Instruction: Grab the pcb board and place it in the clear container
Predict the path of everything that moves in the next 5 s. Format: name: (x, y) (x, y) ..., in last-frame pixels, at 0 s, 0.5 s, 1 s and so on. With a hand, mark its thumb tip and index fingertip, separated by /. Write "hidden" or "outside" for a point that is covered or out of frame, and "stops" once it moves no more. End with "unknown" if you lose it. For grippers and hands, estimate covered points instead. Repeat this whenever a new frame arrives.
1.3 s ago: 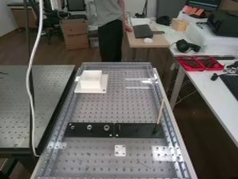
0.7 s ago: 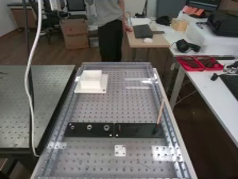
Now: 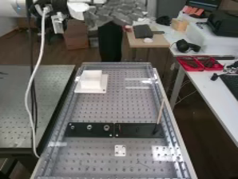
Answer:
white and grey robot hand: (127, 10)/(145, 13) (125, 41)/(142, 48) (123, 72)/(139, 83) (121, 102)/(137, 116) (123, 108)/(141, 124) (126, 104)/(147, 117) (127, 108)/(147, 121) (127, 112)/(148, 125) (128, 114)/(148, 126) stops
human hand in black glove on the left: outside outside outside (123, 16)/(129, 16) (125, 19)/(131, 19) (125, 21)/(132, 21) (125, 22)/(132, 22) (126, 23)/(132, 24) stops

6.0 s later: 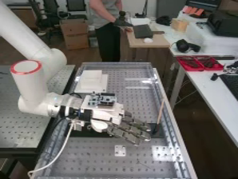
white and grey robot hand: (130, 116)/(150, 129) (131, 105)/(152, 116) (132, 92)/(154, 100) (133, 78)/(156, 84) (138, 55)/(157, 59) (143, 41)/(159, 44) (146, 66)/(160, 71) (142, 69)/(157, 75) (141, 60)/(157, 63) (130, 42)/(151, 48) (118, 31)/(141, 38)
human hand in black glove on the left: (127, 24)/(133, 25) (127, 18)/(133, 19) (128, 12)/(134, 12) (128, 6)/(134, 5) (130, 5)/(135, 4) (131, 7)/(137, 6) (134, 15)/(142, 16) (133, 14)/(141, 14) (127, 2)/(133, 2) outside outside
bare human hand on the right: (125, 31)/(131, 31) (125, 31)/(131, 31) (125, 31)/(131, 31) (125, 31)/(131, 31) (125, 31)/(131, 31) (125, 31)/(131, 31) (125, 31)/(131, 31) (125, 30)/(131, 30) (132, 29)/(139, 29) (134, 32)/(142, 32) (134, 31)/(142, 31)

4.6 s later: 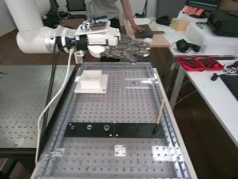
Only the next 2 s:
white and grey robot hand: (129, 39)/(150, 45) (116, 29)/(139, 37) (116, 28)/(139, 36) (116, 27)/(138, 35) (115, 25)/(138, 34)
bare human hand on the right: (135, 32)/(142, 32) (134, 31)/(142, 31) (131, 30)/(138, 31) (128, 30)/(134, 31) (125, 29)/(131, 31)

